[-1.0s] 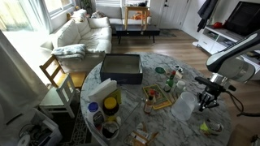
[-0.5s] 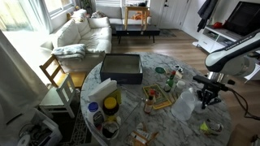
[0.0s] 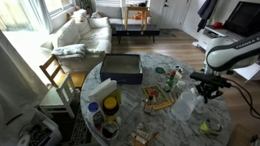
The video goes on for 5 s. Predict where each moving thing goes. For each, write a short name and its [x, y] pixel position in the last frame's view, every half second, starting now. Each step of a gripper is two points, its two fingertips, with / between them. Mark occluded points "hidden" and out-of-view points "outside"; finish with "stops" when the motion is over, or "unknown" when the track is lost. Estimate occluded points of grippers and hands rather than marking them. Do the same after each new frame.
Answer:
small translucent plastic cup: [200, 101] [208, 93] [205, 88] [197, 92] [194, 96] stops
gripper: [206, 103]/[205, 102] [215, 92]/[214, 92] [211, 85]/[210, 85] [201, 88]/[200, 88] [199, 93]/[198, 93] [197, 90]/[196, 91] [196, 91]/[195, 91] [201, 90]/[191, 92] [207, 93]/[189, 93] [212, 95]/[194, 94] [211, 101]/[192, 98]

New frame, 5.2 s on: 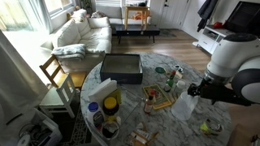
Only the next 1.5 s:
gripper: [211, 102]/[192, 99] [208, 100]/[190, 95] [207, 98]/[189, 93] [214, 91]/[194, 86]

